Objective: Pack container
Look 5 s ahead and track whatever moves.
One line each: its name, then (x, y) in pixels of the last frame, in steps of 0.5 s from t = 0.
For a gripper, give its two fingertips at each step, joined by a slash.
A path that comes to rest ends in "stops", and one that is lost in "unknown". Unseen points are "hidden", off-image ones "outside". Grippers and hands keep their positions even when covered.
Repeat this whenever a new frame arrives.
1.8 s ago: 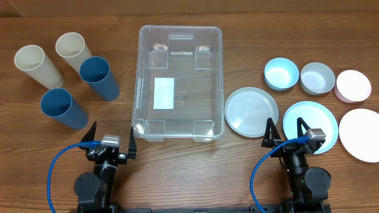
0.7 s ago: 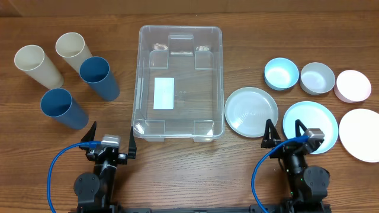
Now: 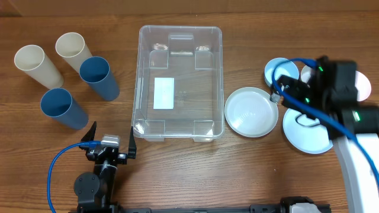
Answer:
grey plate: (251, 112) (251, 112) (251, 112) (249, 112) (252, 105) (262, 76) (246, 65) (188, 97) (181, 104) (181, 108) (181, 108)
robot's right gripper: (271, 87)/(301, 98) (255, 103)/(282, 114) (254, 119)/(278, 129) (263, 126)/(269, 130) (267, 129)/(267, 129) (292, 96)/(292, 96) (259, 69)/(259, 69) (212, 94)/(212, 94) (208, 100)/(208, 100) (200, 103)/(206, 102) (200, 89)/(215, 86)

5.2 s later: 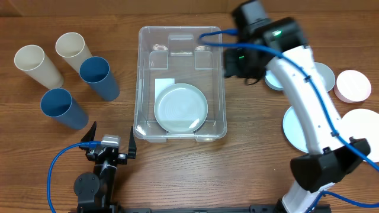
light blue plate: (310, 127) (310, 127) (310, 127) (309, 125) (290, 118) (262, 115) (274, 74) (212, 85) (182, 97) (181, 103) (182, 106)
robot's right gripper: (230, 72)/(248, 73) (327, 92)/(342, 105) (319, 137)/(327, 153) (317, 149)/(318, 152) (301, 141)/(301, 141) (283, 132)/(283, 132) (302, 88)/(302, 88) (233, 84)/(234, 84) (208, 94)/(208, 94) (207, 99)/(207, 99) (201, 104)/(214, 101)

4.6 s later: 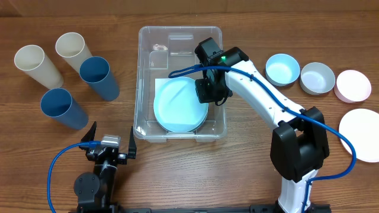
pale pink plate: (365, 135) (365, 135) (365, 135) (365, 135) (362, 133) (354, 129) (348, 123) (355, 111) (352, 91) (286, 61) (211, 72)
pale pink bowl: (352, 86) (352, 86) (352, 86) (352, 86) (352, 85) (351, 82) (351, 79) stops
robot's right gripper: (206, 100)/(207, 99) (202, 104)/(215, 102) (239, 47)/(260, 52) (353, 85)/(364, 103) (359, 147)/(362, 166) (355, 154)/(355, 154) (348, 152)/(348, 152) (367, 131)/(367, 131) (362, 115)/(362, 115) (307, 80)/(307, 80) (236, 86)/(236, 86)

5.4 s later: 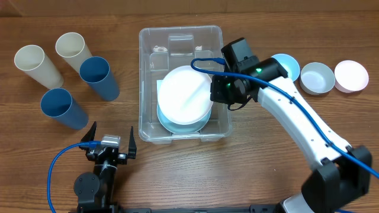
pale pink plate: (186, 95) (185, 104) (182, 107) stops
light blue bowl: (282, 70) (282, 70) (282, 70) (282, 70) (282, 70) (282, 70) (282, 70) (277, 72) (271, 75) (258, 37) (197, 36)
robot's right gripper: (214, 97)/(214, 97) (209, 106)/(209, 106) (200, 110)/(212, 111) (208, 111)/(220, 111) (230, 75)/(246, 77) (278, 48)/(299, 62) (278, 63)/(294, 80) (276, 80)/(287, 93) (280, 88)/(280, 88) (291, 44)/(291, 44) (217, 38)/(217, 38)

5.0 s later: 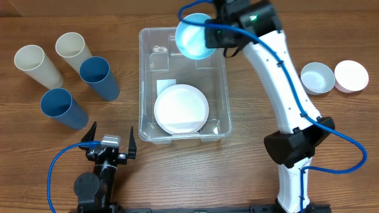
light blue bowl: (197, 36) (200, 55) (198, 63) (200, 64) (201, 64) stops
grey bowl: (317, 79) (317, 79) (317, 79) (317, 79) (317, 79) (317, 79) (314, 80) (305, 74) (278, 43) (226, 26) (205, 51)
robot's right gripper: (217, 38)/(217, 38) (218, 54)/(218, 54) (214, 61)/(215, 61) (212, 61)/(218, 60) (214, 44)/(227, 45) (321, 54)/(333, 66) (321, 90)/(329, 101) (317, 95)/(317, 95) (293, 53)/(293, 53) (238, 34)/(238, 34) (223, 56)/(223, 56)

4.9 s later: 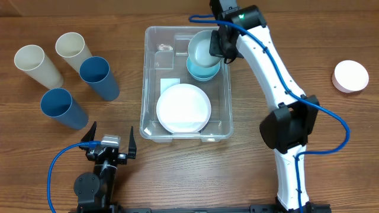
grey bowl: (205, 49) (203, 61) (203, 62) stops
robot's right gripper: (224, 54)/(224, 54) (219, 58)/(224, 58) (210, 54)/(216, 54) (211, 56)/(217, 56) (214, 56)/(220, 56) (212, 54)/(219, 54) (212, 56)/(219, 56) (212, 29)/(225, 30) (314, 14)/(328, 27) (372, 74)/outside (353, 87)/(357, 96)

